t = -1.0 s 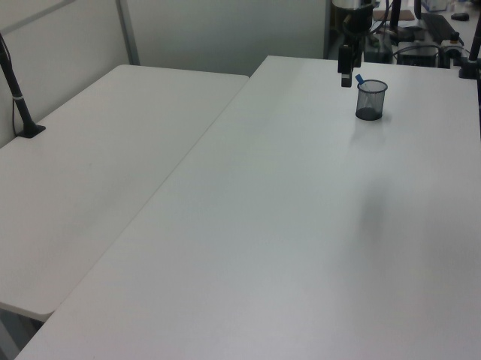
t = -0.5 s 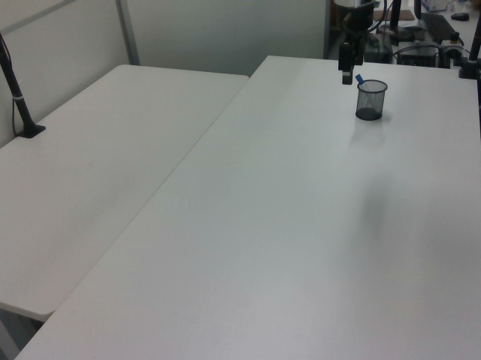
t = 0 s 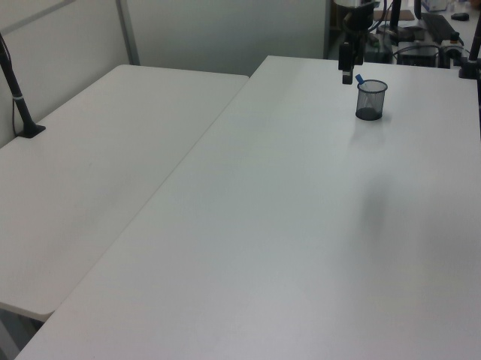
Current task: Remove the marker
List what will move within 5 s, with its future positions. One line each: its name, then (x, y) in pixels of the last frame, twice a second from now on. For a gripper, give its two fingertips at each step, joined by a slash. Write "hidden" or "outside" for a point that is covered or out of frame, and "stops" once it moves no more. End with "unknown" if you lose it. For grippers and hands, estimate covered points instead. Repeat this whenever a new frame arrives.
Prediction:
white marker with blue cap: (368, 95) (368, 95) (368, 95) (368, 95) (368, 95) (368, 95) (371, 94) (373, 80) (370, 63) (366, 96) (366, 118)
gripper: (358, 66)/(348, 83) (360, 64)/(350, 81) (362, 56)/(353, 72) (361, 54)/(352, 68) (361, 66)/(355, 77) (355, 77)/(352, 83) (358, 77)/(356, 80) (358, 65)/(356, 67) (356, 39)/(354, 41) (344, 84)/(344, 87) (349, 116)/(349, 119)

